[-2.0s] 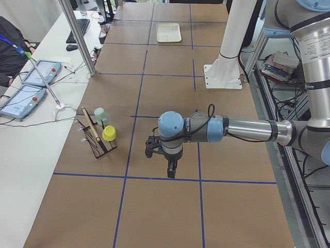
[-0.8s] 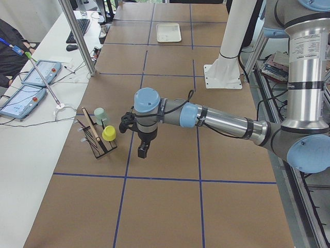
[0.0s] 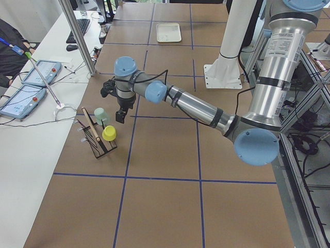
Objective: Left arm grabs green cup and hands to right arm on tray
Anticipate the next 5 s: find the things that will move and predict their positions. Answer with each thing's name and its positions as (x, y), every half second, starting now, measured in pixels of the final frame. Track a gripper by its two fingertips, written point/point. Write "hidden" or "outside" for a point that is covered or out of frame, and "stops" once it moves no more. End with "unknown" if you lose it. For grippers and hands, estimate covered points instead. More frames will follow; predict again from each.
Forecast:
pale green cup: (102, 116) (102, 116) (102, 116) (102, 116) (102, 116) (102, 116) (102, 111) (103, 105) (104, 99) (112, 91) (127, 82)
robot's left gripper: (121, 121)/(129, 108) (106, 112)/(116, 102) (95, 115)/(104, 105) (97, 116)/(106, 106) (97, 119)/(106, 109) (97, 119)/(105, 110) (98, 118)/(104, 111) (96, 114)/(102, 107) (99, 101)/(105, 94) (111, 90)/(115, 82) (123, 87)/(125, 78)
robot's right gripper: (173, 2)/outside (173, 2)/outside (173, 2)/outside (173, 3)/outside (173, 3)/outside (173, 3)/outside (173, 3)/outside (173, 3)/outside (173, 3)/outside (170, 3)/outside (164, 11)/(164, 8)

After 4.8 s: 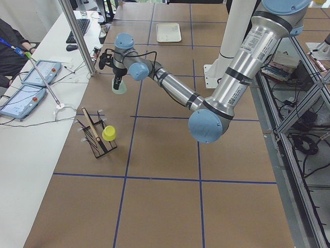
pale green cup: (119, 86) (136, 77) hidden hidden hidden (184, 36) (184, 36) stops
robot's left gripper: (117, 89)/(119, 80) (134, 82)/(135, 73) (154, 69)/(154, 60) (167, 56)/(166, 46) (175, 50)/(174, 40) (180, 45)/(178, 35) (185, 42)/(183, 32) stops
robot's right gripper: (167, 7)/(166, 3) (162, 16)/(162, 14) (163, 23)/(164, 26) (172, 21)/(172, 29) (183, 21)/(183, 32) (186, 21)/(186, 33) (184, 22)/(185, 34) (183, 22)/(183, 35) (182, 21)/(182, 34) (181, 24)/(181, 36) (181, 27)/(181, 35)

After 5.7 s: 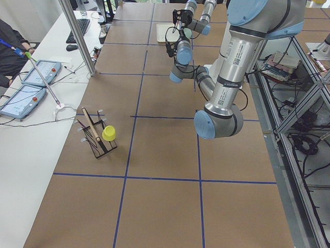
pale green cup: (186, 34) (186, 34) (185, 34) (185, 34) (184, 34) (184, 34) (178, 31) (172, 29) (166, 26) (165, 21) (165, 17)
robot's left gripper: (184, 42)/(182, 32) (184, 42)/(182, 32) (184, 41)/(182, 32) (184, 42)/(182, 32) (183, 44)/(180, 30) (173, 49)/(170, 36) (154, 63)/(150, 49) (148, 79)/(145, 67) (154, 88)/(155, 78) (155, 115)/(160, 105) (159, 152)/(164, 137)
robot's right gripper: (182, 29)/(182, 33) (182, 30)/(182, 33) (182, 31)/(183, 34) (183, 32)/(183, 33) (183, 31)/(183, 32) (183, 31)/(183, 32) (180, 37)/(180, 38) (167, 38)/(168, 39) (163, 36)/(164, 36) (161, 28)/(161, 28) (162, 17)/(161, 17)

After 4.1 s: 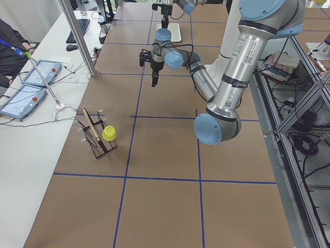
pale green cup: (165, 25) (165, 21) (165, 16) (165, 13) (165, 18) (165, 23) (165, 26) stops
robot's left gripper: (154, 91)/(156, 81) (155, 119)/(161, 109) (160, 157)/(165, 141) (173, 177)/(175, 158) (174, 176)/(176, 156) (173, 175)/(175, 156) (174, 175)/(175, 156) (173, 175)/(175, 156) (173, 175)/(175, 156) stops
robot's right gripper: (163, 35)/(164, 35) (161, 26)/(161, 26) (162, 17)/(162, 17) (166, 15)/(166, 15) (163, 19)/(163, 19) (165, 27)/(165, 27) (166, 31)/(166, 30) (166, 28)/(165, 24) (167, 15)/(165, 10) (171, 5)/(169, 1) (172, 5)/(171, 1)

